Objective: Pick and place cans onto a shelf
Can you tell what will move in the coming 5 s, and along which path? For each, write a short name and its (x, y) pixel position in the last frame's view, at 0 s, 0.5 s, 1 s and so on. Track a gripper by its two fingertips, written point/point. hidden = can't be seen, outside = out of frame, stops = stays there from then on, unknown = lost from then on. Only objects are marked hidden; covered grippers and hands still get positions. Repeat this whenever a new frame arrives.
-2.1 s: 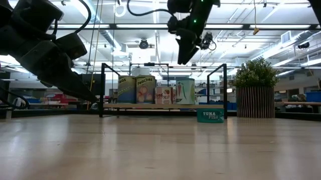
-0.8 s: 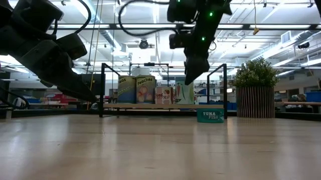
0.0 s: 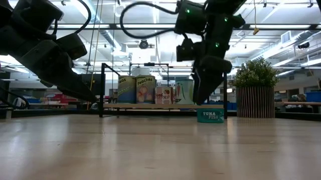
teal tuna fish can: (210, 116) (211, 116) (208, 116) (206, 101) (205, 93) (205, 95) (204, 98) stops
robot's left gripper: (95, 102)/(90, 94) (95, 102)/(90, 94) (95, 102)/(90, 94) (95, 102)/(90, 94) (95, 102)/(90, 94) (95, 102)/(90, 94) (95, 102)/(90, 94) (95, 102)/(90, 94) (96, 101)/(91, 94) (105, 80)/(97, 71) (96, 57)/(86, 44)
robot's right gripper: (199, 104)/(195, 101) (208, 115)/(204, 109) (211, 121)/(208, 117) (203, 101)/(203, 97) (207, 97)/(207, 94) (206, 98)/(206, 95) (206, 102)/(206, 99) (203, 102)/(204, 99) (205, 97)/(205, 94) (200, 62)/(203, 64) (206, 53)/(208, 58)

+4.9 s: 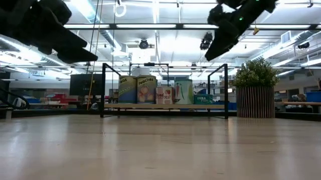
robot's left gripper: (97, 59)/(87, 45) (92, 49)/(83, 36) (85, 54)/(78, 43) (80, 51)/(75, 40) (83, 46)/(76, 36) (87, 52)/(88, 45) (86, 51)/(89, 43) (86, 50)/(89, 39) stops
robot's right gripper: (205, 58)/(208, 61) (216, 47)/(217, 55) (225, 46)/(224, 57) (233, 47)/(231, 60) (236, 45)/(233, 58) (236, 48)/(235, 57) (235, 51)/(236, 60) stops

